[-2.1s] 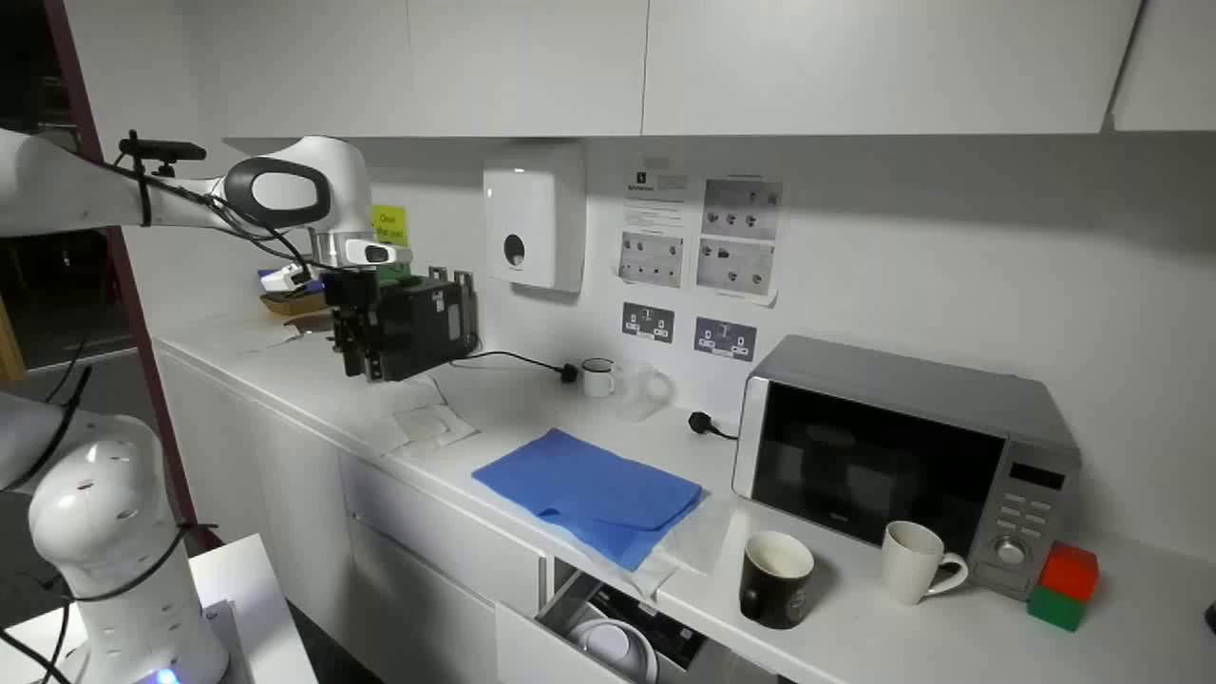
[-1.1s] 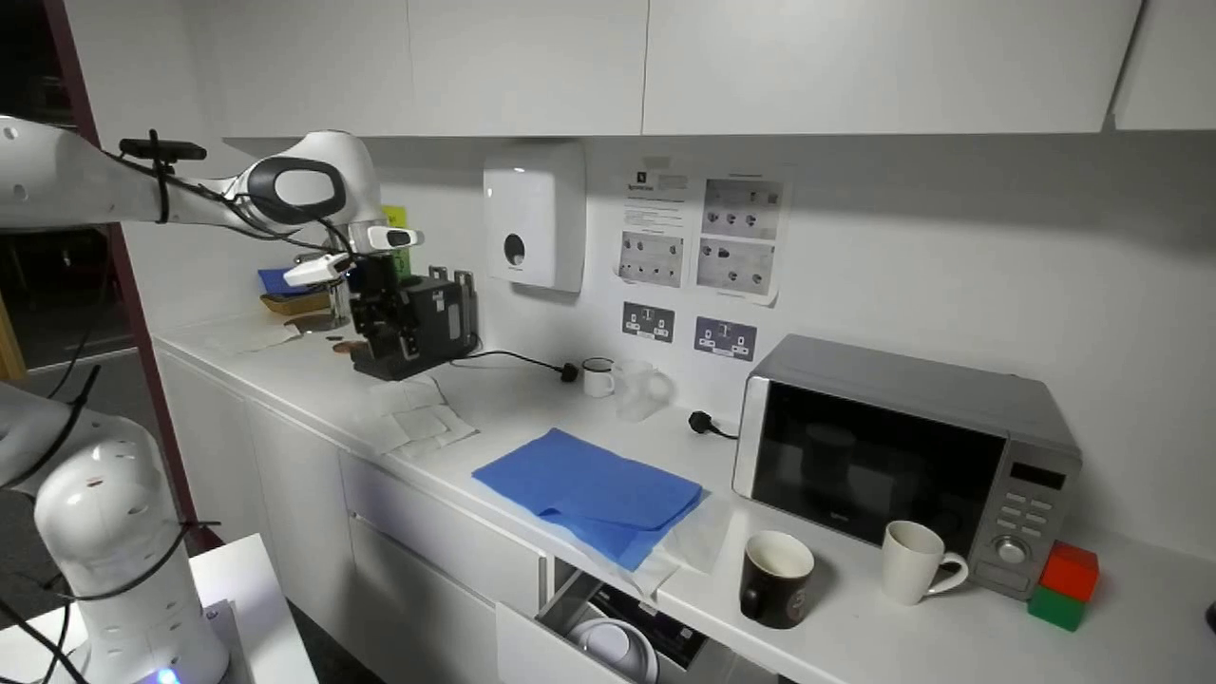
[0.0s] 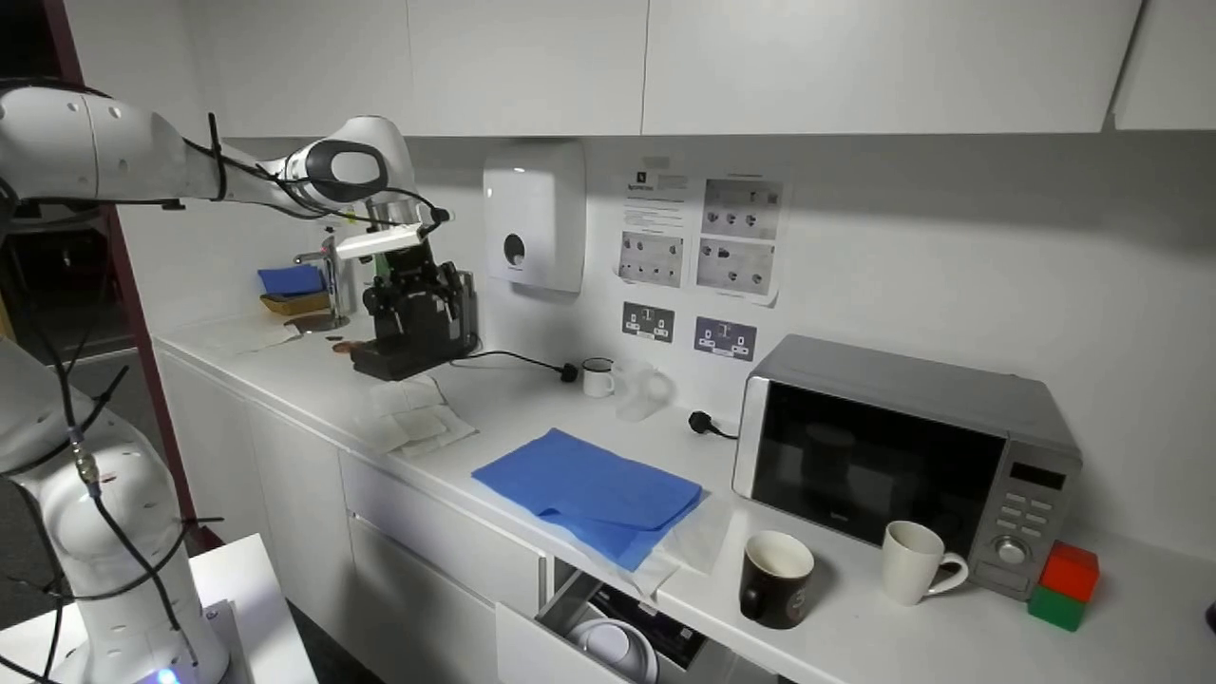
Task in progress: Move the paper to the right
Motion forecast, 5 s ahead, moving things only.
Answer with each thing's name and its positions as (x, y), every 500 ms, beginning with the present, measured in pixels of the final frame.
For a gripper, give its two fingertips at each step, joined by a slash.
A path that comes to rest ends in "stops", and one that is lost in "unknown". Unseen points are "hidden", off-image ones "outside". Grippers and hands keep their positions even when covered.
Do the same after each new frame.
gripper: (454, 323)/(410, 332) (449, 319)/(403, 333) (450, 322)/(407, 338) (450, 327)/(410, 344) (447, 329)/(407, 345) (429, 345)/(388, 357) (424, 370)/(384, 377) (418, 390)/(378, 394) (403, 397)/(363, 401) (396, 417)/(354, 420) (394, 426)/(352, 429)

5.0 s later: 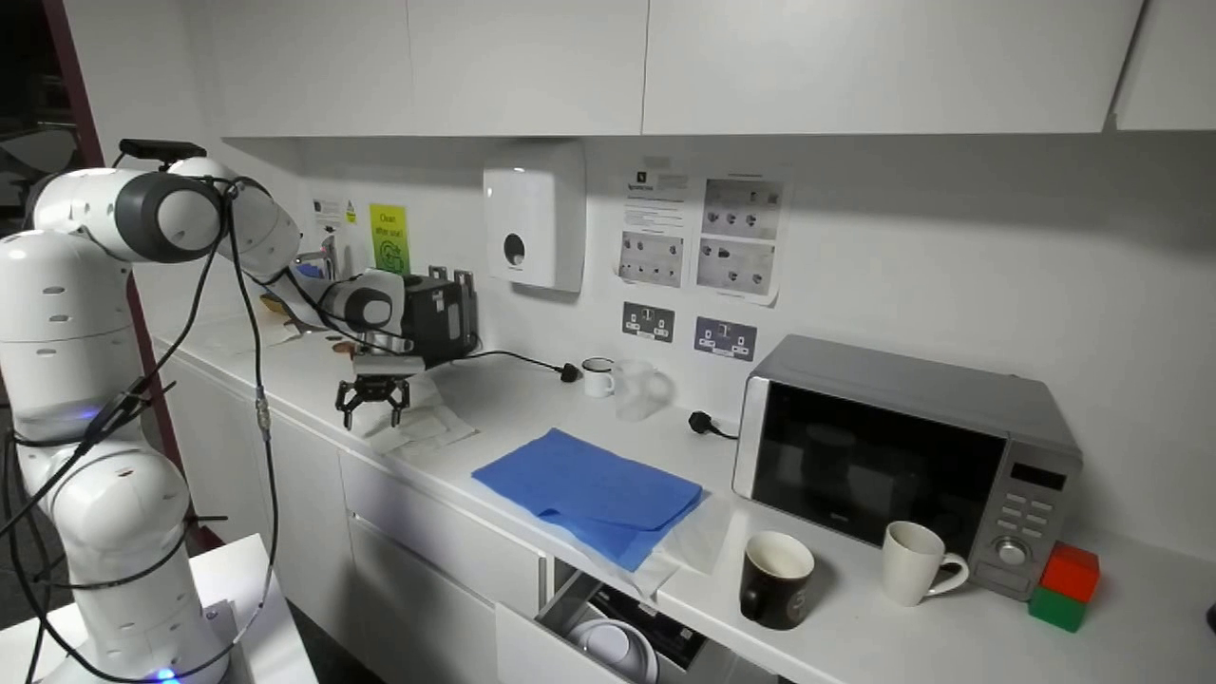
gripper: (394, 426)/(352, 429) (402, 424)/(361, 429) (410, 424)/(369, 429) (415, 418)/(375, 424) (416, 416)/(376, 422) (417, 414)/(377, 420) (418, 421)/(378, 426) (417, 431)/(379, 435) (410, 432)/(394, 434) (402, 434)/(402, 434) (402, 424)/(402, 425)

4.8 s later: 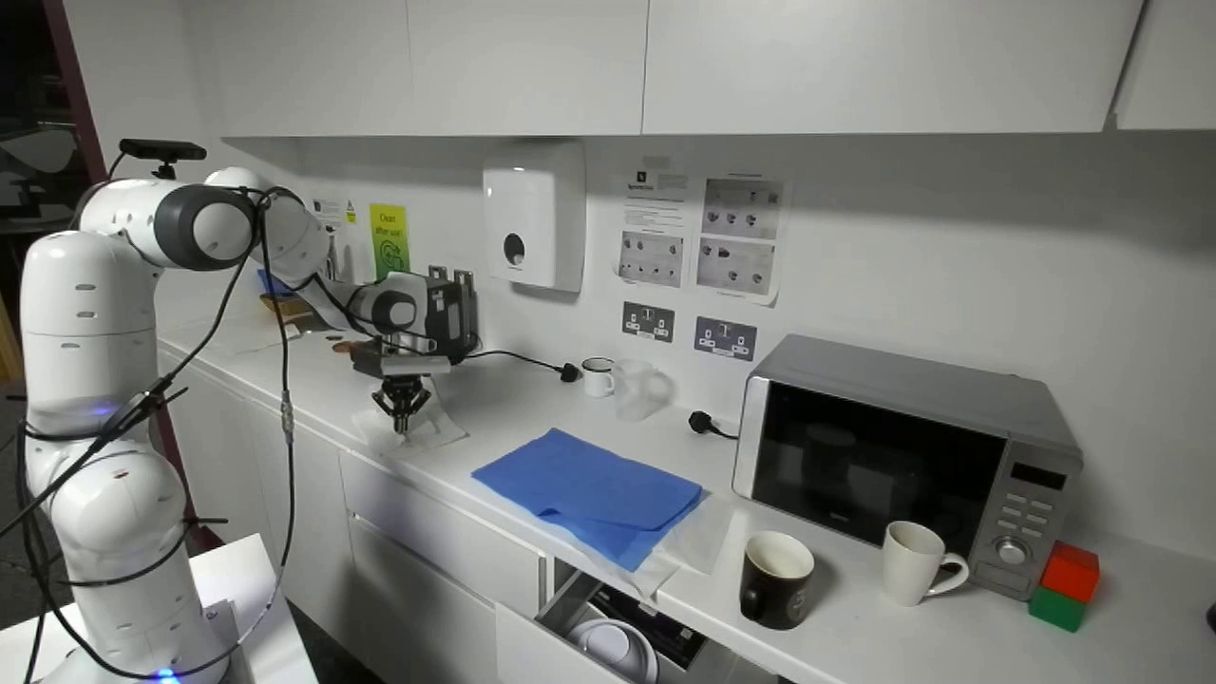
white paper towel: (408, 429) (402, 415) (390, 400) (383, 391) (381, 386) (388, 386) (397, 388) (416, 397) (418, 399) (423, 399) (429, 399)
gripper: (402, 432)/(402, 432) (399, 407)/(398, 407) (390, 387)/(390, 387) (386, 377)/(385, 377) (379, 372)/(378, 372) (380, 377)/(380, 377) (402, 373)/(401, 373) (416, 385)/(416, 385) stops

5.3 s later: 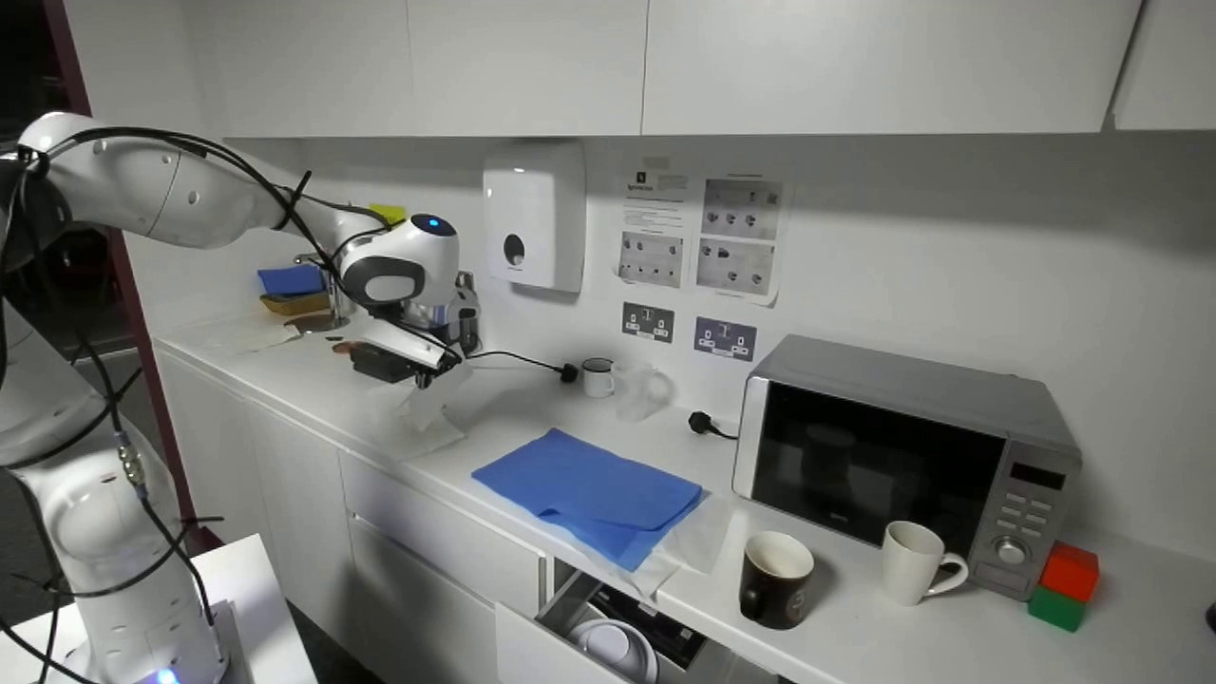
white paper towel: (431, 399) (449, 399) (462, 399) (466, 401) (471, 404) (474, 405) (475, 405) (476, 406) (479, 410) (485, 418) (492, 424)
gripper: (425, 387)/(425, 387) (447, 387)/(447, 387) (462, 388)/(461, 387) (473, 393)/(473, 393) (477, 396)/(477, 396) (483, 399)/(482, 399) (483, 399)/(483, 399) (482, 400)/(482, 400) (489, 401)/(488, 401) (498, 406)/(498, 406) (499, 417)/(499, 417)

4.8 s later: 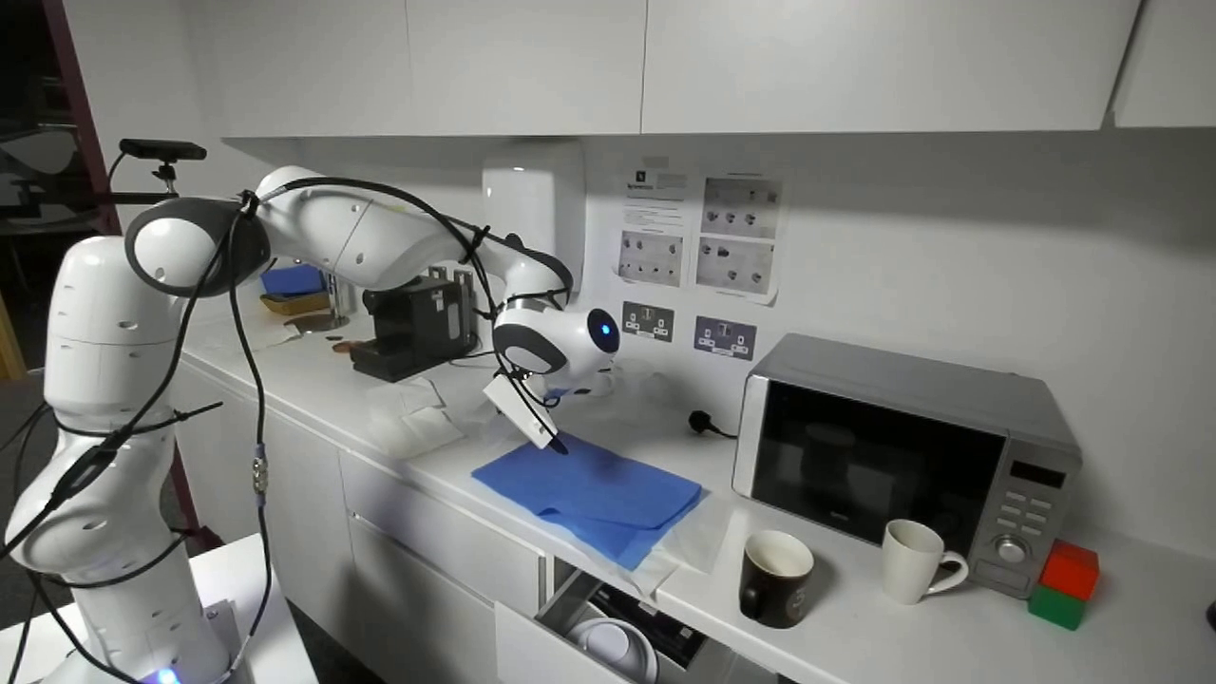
white paper towel: (488, 422) (496, 427) (504, 431) (504, 431) (502, 433) (506, 437) (512, 441) (519, 443) (525, 446) (532, 448) (538, 450)
gripper: (500, 413)/(500, 413) (500, 421)/(500, 421) (505, 425)/(505, 424) (502, 423)/(502, 422) (495, 422)/(495, 422) (497, 428)/(497, 428) (504, 434)/(504, 433) (512, 435)/(512, 435) (518, 439)/(517, 439) (525, 442)/(525, 442) (533, 447)/(532, 446)

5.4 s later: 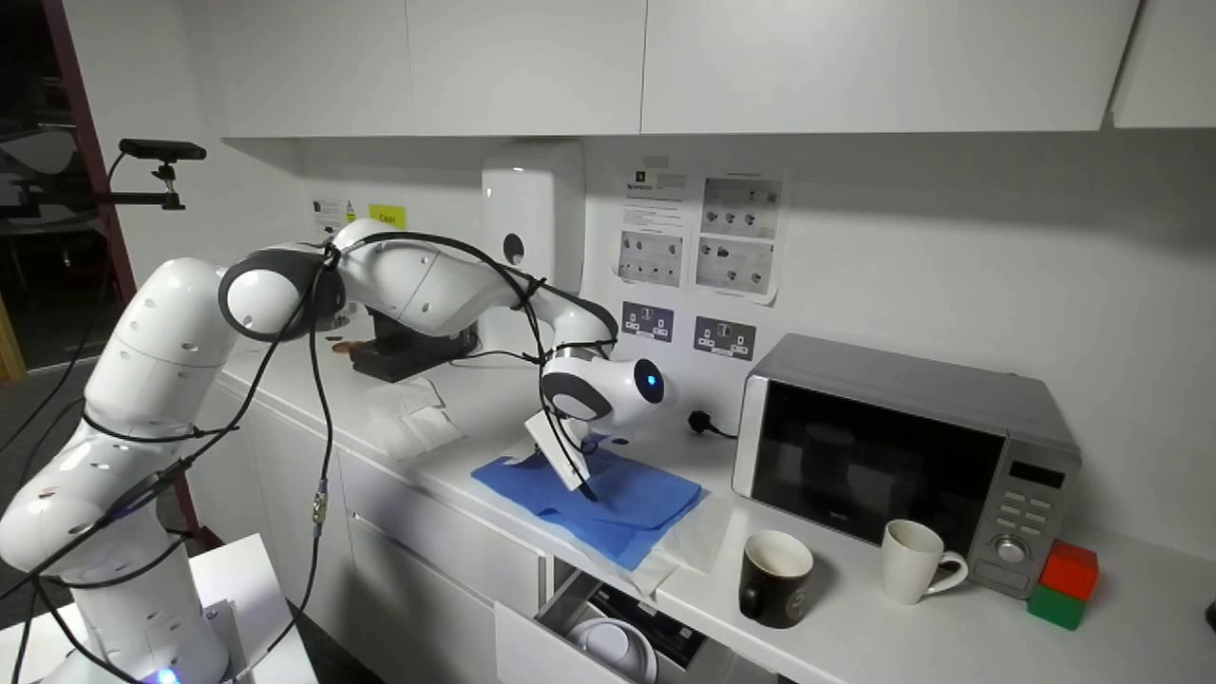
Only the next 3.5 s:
white paper towel: (543, 452) (551, 455) (560, 458) stops
gripper: (538, 452)/(538, 452) (543, 458)/(543, 457) (557, 469)/(556, 469) (567, 483)/(556, 466) (578, 483)/(552, 448) (579, 452)/(547, 423) (557, 454)/(521, 432) (531, 448)/(494, 429)

